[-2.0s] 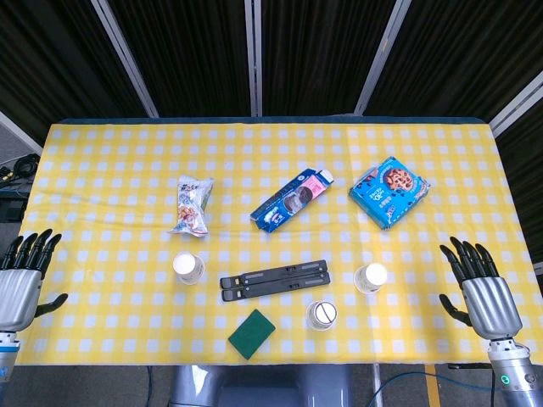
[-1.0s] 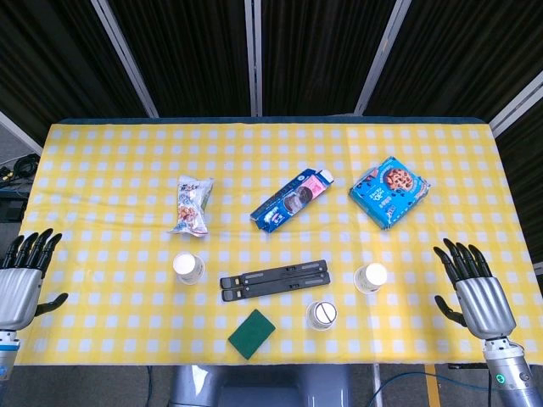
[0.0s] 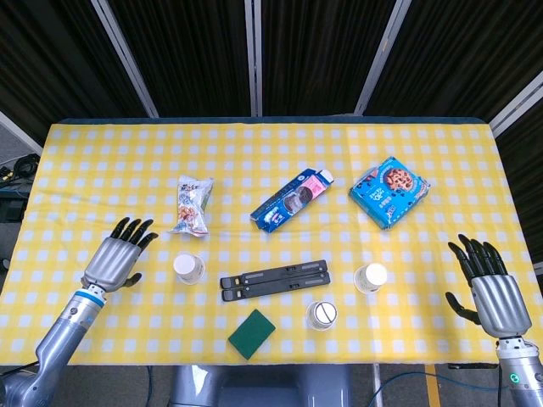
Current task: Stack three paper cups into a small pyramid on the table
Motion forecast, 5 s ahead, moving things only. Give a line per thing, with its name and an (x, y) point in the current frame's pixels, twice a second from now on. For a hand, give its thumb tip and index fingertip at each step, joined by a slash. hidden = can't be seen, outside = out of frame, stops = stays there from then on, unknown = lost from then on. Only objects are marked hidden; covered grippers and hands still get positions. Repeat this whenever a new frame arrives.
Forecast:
white paper cup: (188, 268) (188, 268) (190, 268) (213, 269) (256, 279) (285, 302) (289, 315) stops
left robot hand: (141, 275)/(157, 235) (166, 276)/(183, 243) (175, 274)/(190, 246) (197, 273)/(213, 247) (239, 281)/(260, 259) (269, 302)/(294, 283) (275, 313)/(300, 295) (265, 313)/(300, 279) (207, 286)/(231, 239) (130, 288)/(140, 235) (103, 296)/(109, 242)
right robot hand: (446, 293)/(449, 242) (448, 293)/(450, 243) (447, 295)/(449, 245) (451, 294)/(453, 243) (459, 290)/(465, 240) (473, 288)/(484, 237) (473, 288)/(484, 237) (469, 290)/(479, 239) (465, 289)/(474, 238) (436, 294)/(436, 244) (396, 293)/(386, 252)

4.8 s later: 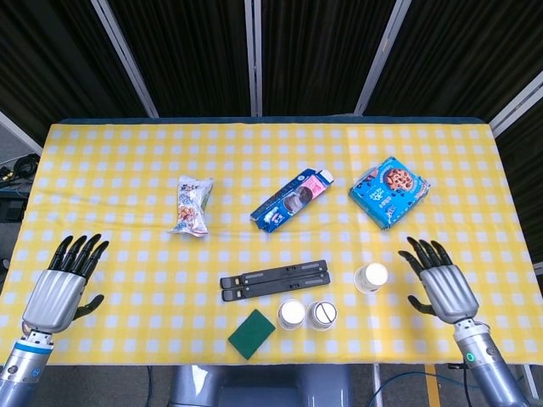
white paper cup: (370, 278) (370, 278) (367, 278) (354, 276) (311, 276) (287, 288) (296, 291) (307, 304) (314, 307) (315, 310) (311, 312)
right robot hand: (408, 297)/(399, 252) (378, 287)/(367, 252) (376, 287)/(367, 256) (364, 286)/(356, 258) (325, 286)/(312, 257) (302, 296)/(285, 266) (311, 300)/(294, 270) (323, 312)/(303, 284) (329, 316)/(311, 287) (329, 318)/(311, 290) (325, 321)/(306, 293)

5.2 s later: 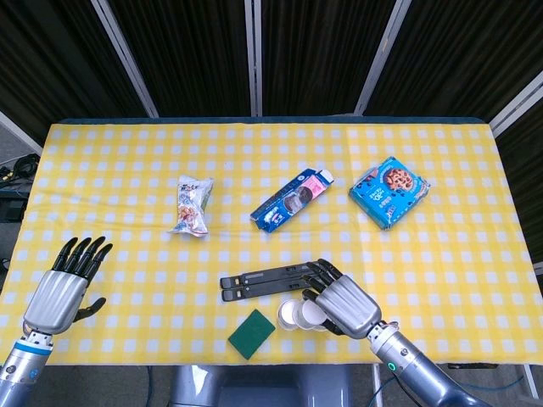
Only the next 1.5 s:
left robot hand: (105, 299)/(112, 244) (104, 298)/(110, 243) (98, 294)/(103, 239) (93, 294)/(94, 238)
right robot hand: (323, 322)/(304, 294) (329, 318)/(304, 281) (366, 297)/(344, 250) (425, 288)/(423, 237)

